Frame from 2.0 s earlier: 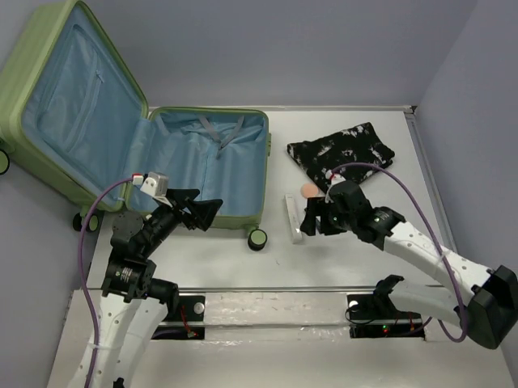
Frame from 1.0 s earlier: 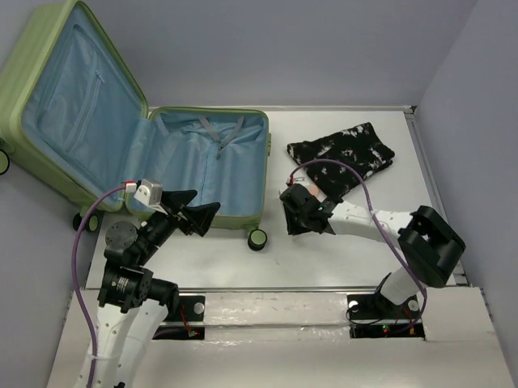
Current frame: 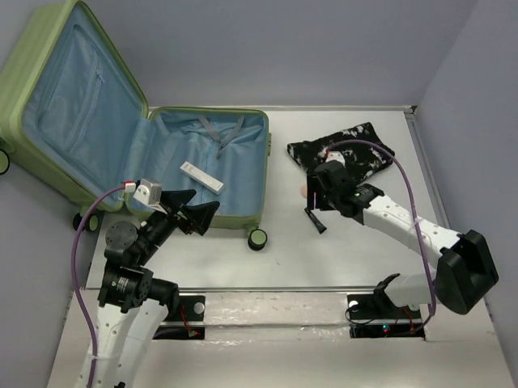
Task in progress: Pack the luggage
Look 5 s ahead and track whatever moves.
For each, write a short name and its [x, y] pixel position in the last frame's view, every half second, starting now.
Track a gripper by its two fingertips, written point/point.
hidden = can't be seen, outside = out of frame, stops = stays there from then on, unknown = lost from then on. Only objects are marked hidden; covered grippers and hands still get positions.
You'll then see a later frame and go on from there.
small black tube: [316, 221] [310, 214] [270, 197] [197, 200] [197, 200] [197, 200] [197, 200] [197, 200] hidden [197, 200] [197, 200]
round peach makeup puff: [309, 191] [309, 191] hidden [309, 191] hidden [276, 163] [226, 172] [227, 173] hidden [227, 173] [227, 173]
folded black-and-white patterned garment: [342, 158] [342, 158] [342, 158] [342, 158] [342, 158] [342, 158] [342, 158] [341, 160] [340, 181] [344, 192] [348, 190]
robot's left gripper: [196, 190]/[218, 200] [196, 190]/[218, 200] [197, 190]/[218, 201] [197, 190]/[218, 201] [197, 190]/[218, 201] [195, 189]/[217, 199] [193, 189]/[215, 197] [196, 189]/[218, 193] [253, 190]/[277, 193] [296, 189]/[322, 191] [289, 198]/[313, 198]
robot's right gripper: [305, 202]/[322, 202] [312, 221]/[314, 221] [260, 177]/[268, 176] [296, 182]/[305, 183] [306, 190]/[308, 190] [271, 165]/[273, 165] [303, 164]/[323, 169] [345, 177]/[355, 184] [349, 203]/[349, 203] [355, 195]/[369, 207] [363, 179]/[382, 191]

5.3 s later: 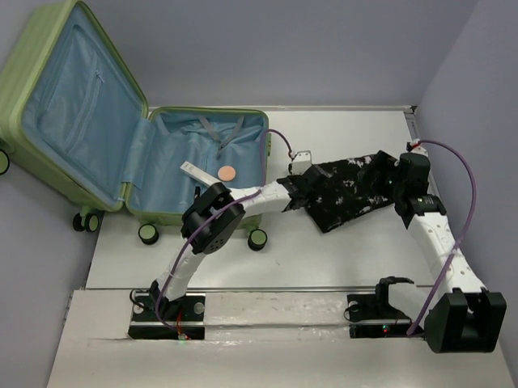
green hard-shell suitcase: [129, 134] [129, 134] [129, 134] [129, 134] [129, 134] [129, 134] [129, 134] [129, 134] [129, 134] [131, 133] [166, 139]
folded black-and-white patterned garment: [350, 189] [340, 185] [335, 183] [334, 180] [290, 141] [224, 143] [199, 164] [198, 164] [198, 164] [199, 163] hidden
robot's left gripper: [305, 193]/[308, 193] [296, 181]/[296, 181] [296, 180]/[296, 180] [294, 181]/[294, 181] [288, 133]/[288, 133] [152, 129]/[176, 112] [107, 180]/[130, 158] [64, 210]/[85, 186] [62, 195]/[77, 178] [67, 180]/[67, 180] [136, 167]/[138, 166]
robot's right gripper: [360, 173]/[381, 184] [379, 178]/[397, 193] [350, 173]/[362, 184] [347, 183]/[349, 185] [324, 139]/[327, 140] [213, 134]/[230, 139] [220, 144]/[240, 144] [250, 174]/[268, 167] [254, 197]/[273, 191] [253, 192]/[266, 189] [266, 184]/[266, 184]

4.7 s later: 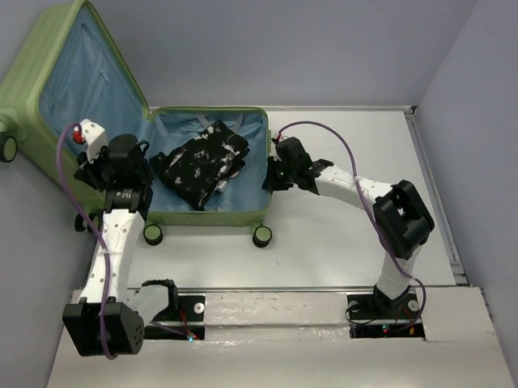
green hard-shell suitcase: [132, 133] [190, 144] [223, 167] [244, 179] [243, 179] [247, 179] [245, 176] [258, 166] stops
robot's left gripper: [78, 172]/[79, 171] [182, 178]/[184, 177] [212, 179]/[250, 182] [168, 111]/[197, 101] [164, 78]/[184, 66] [207, 109]/[217, 101] [177, 147]/[185, 138] [185, 200]/[197, 192] [213, 225]/[226, 221] [217, 229]/[230, 225] [223, 228]/[235, 226]
robot's right gripper: [262, 187]/[262, 187] [268, 185]/[269, 185] [294, 195]/[295, 195] [312, 154]/[332, 155] [270, 238]/[270, 238] [287, 236]/[287, 236] [302, 208]/[302, 208] [303, 136]/[304, 136] [264, 94]/[274, 101] [284, 139]/[284, 139] [292, 241]/[298, 236]

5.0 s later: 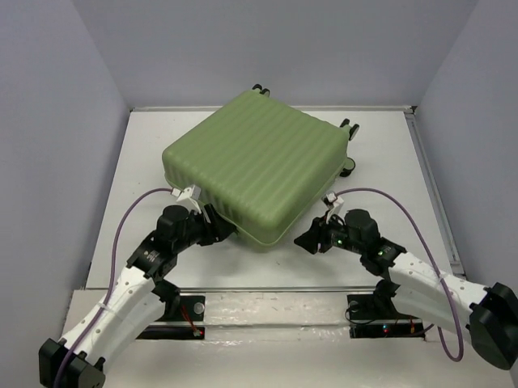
green hard-shell suitcase: [257, 167] [257, 167] [258, 167] [263, 162] [265, 160] [269, 159] [268, 159] [266, 159] [253, 162] stops
robot's left gripper: [223, 228]/[235, 226] [236, 231]/[240, 231] [252, 238]/[256, 238] [258, 229]/[262, 229] [253, 226]/[260, 226] [185, 134]/[205, 125] [161, 133]/[174, 118] [184, 155]/[194, 141] [174, 188]/[185, 175] [172, 191]/[187, 179] [174, 180]/[187, 172]
robot's right gripper: [292, 241]/[298, 236] [285, 229]/[288, 226] [281, 234]/[281, 234] [270, 250]/[270, 250] [253, 240]/[253, 240] [277, 258]/[277, 258] [342, 202]/[342, 202] [327, 180]/[327, 180] [304, 153]/[316, 158] [316, 123]/[318, 124] [336, 200]/[336, 200]

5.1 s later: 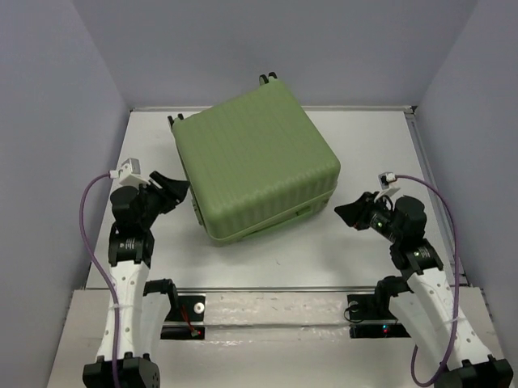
green hard-shell suitcase: [255, 162] [255, 162] [255, 161] [256, 160] [257, 158] [257, 158] [257, 158] [257, 158] [259, 160] [267, 159] [271, 159]
robot's left gripper: [177, 189]/[187, 182] [188, 208]/[195, 203] [196, 210]/[200, 207] [203, 212]/[206, 210] [205, 214]/[208, 212] [199, 215]/[207, 210] [202, 215]/[207, 212] [206, 220]/[208, 219] [215, 220]/[216, 220] [224, 217]/[226, 216] [209, 193]/[225, 185]
robot's right gripper: [334, 207]/[337, 207] [324, 201]/[330, 201] [321, 200]/[324, 199] [316, 199]/[317, 199] [321, 194]/[327, 193] [327, 192]/[334, 192] [324, 193]/[327, 193] [324, 193]/[324, 193] [276, 233]/[276, 233] [216, 265]/[216, 265] [248, 260]/[248, 260]

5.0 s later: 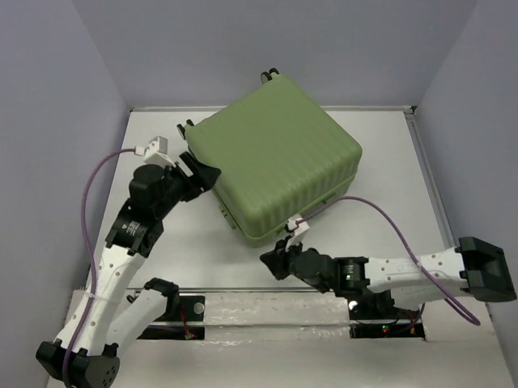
green hard-shell suitcase: [271, 159] [271, 159] [271, 159] [272, 159] [271, 161] [267, 166] [259, 168] [244, 161] stops
robot's left gripper: [201, 178]/[219, 169] [176, 148]/[186, 129] [188, 130]/[193, 111] [197, 121]/[198, 110] [188, 96]/[189, 83] [179, 125]/[182, 113] [172, 147]/[174, 135] [154, 161]/[156, 145] [142, 165]/[152, 152] [199, 211]/[200, 211] [231, 235]/[231, 235]
robot's right gripper: [259, 256]/[259, 256] [284, 257]/[284, 257] [281, 266]/[282, 266] [278, 265]/[283, 263] [283, 263]/[294, 259] [307, 236]/[314, 236] [317, 217]/[321, 218] [308, 189]/[315, 189] [307, 221]/[307, 221] [291, 230]/[296, 226] [289, 228]/[293, 223]

